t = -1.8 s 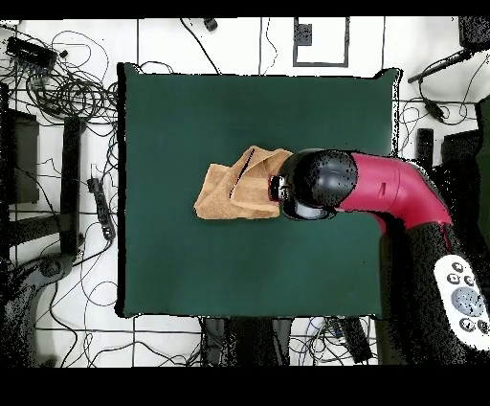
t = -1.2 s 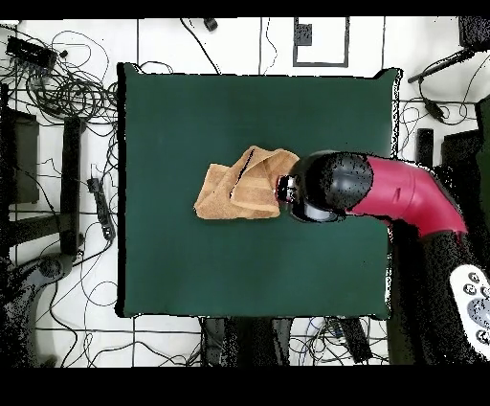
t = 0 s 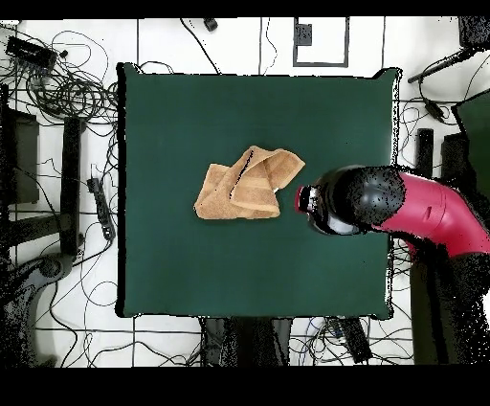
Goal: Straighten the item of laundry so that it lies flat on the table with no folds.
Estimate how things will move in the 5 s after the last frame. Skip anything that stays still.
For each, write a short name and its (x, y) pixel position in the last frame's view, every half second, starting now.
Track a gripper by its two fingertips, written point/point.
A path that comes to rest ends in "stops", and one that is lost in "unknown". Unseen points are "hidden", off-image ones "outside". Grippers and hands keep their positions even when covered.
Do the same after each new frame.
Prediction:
gripper: (307, 202)/(324, 206) (313, 188)/(330, 192) (325, 178)/(342, 182) (332, 171)/(348, 176) (338, 164)/(354, 169) (340, 162)/(357, 167) (332, 160)/(348, 164) (305, 155)/(322, 158) (288, 157)/(305, 159) (289, 152)/(306, 153) (282, 150)/(300, 152)

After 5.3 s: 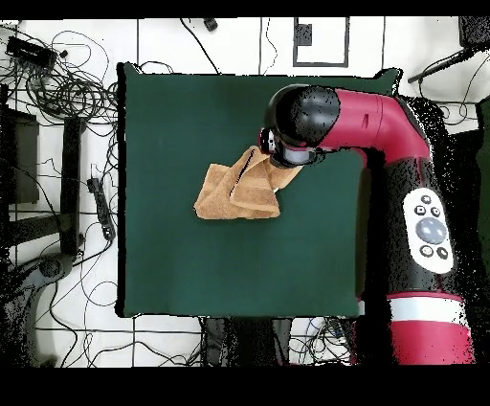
gripper: (275, 150)/(293, 151) (267, 149)/(284, 150) (263, 148)/(280, 149) (255, 146)/(273, 147) (254, 140)/(272, 141) (253, 143)/(270, 144) (249, 163)/(266, 163) (246, 168)/(264, 169) (247, 163)/(265, 164) (257, 156)/(275, 157) (267, 144)/(286, 146)

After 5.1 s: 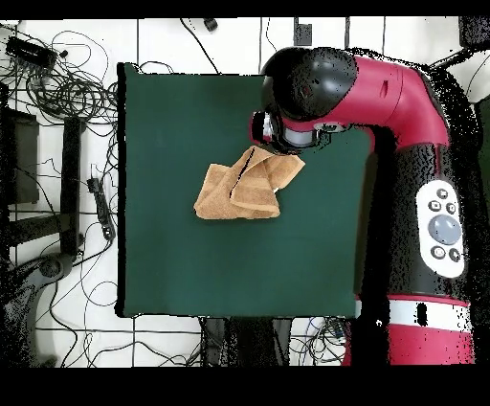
gripper: (267, 142)/(286, 145) (269, 136)/(287, 139) (279, 122)/(297, 125) (282, 127)/(299, 130) (276, 137)/(292, 140) (268, 141)/(284, 143) (249, 143)/(266, 144) (245, 143)/(261, 144) (249, 144)/(265, 145) (250, 145)/(266, 146) (243, 146)/(259, 147)

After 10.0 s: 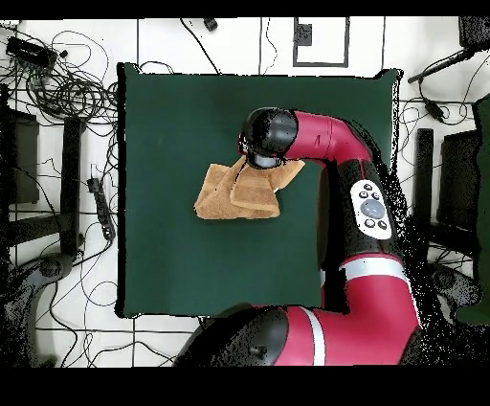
gripper: (249, 148)/(265, 149) (256, 155)/(271, 157) (262, 155)/(278, 157) (262, 155)/(277, 157) (262, 155)/(277, 157) (262, 156)/(277, 158) (260, 157)/(275, 159) (258, 161)/(272, 163) (258, 161)/(272, 163) (259, 161)/(273, 163) (276, 165)/(290, 167)

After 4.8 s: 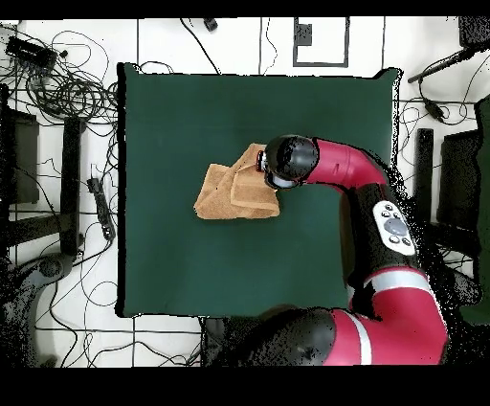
gripper: (264, 164)/(278, 166) (293, 160)/(308, 163) (297, 158)/(312, 161) (296, 158)/(312, 161) (283, 157)/(299, 160) (272, 157)/(288, 159) (272, 157)/(288, 159) (271, 157)/(287, 159) (265, 157)/(281, 159) (260, 157)/(276, 158) (253, 156)/(269, 157)

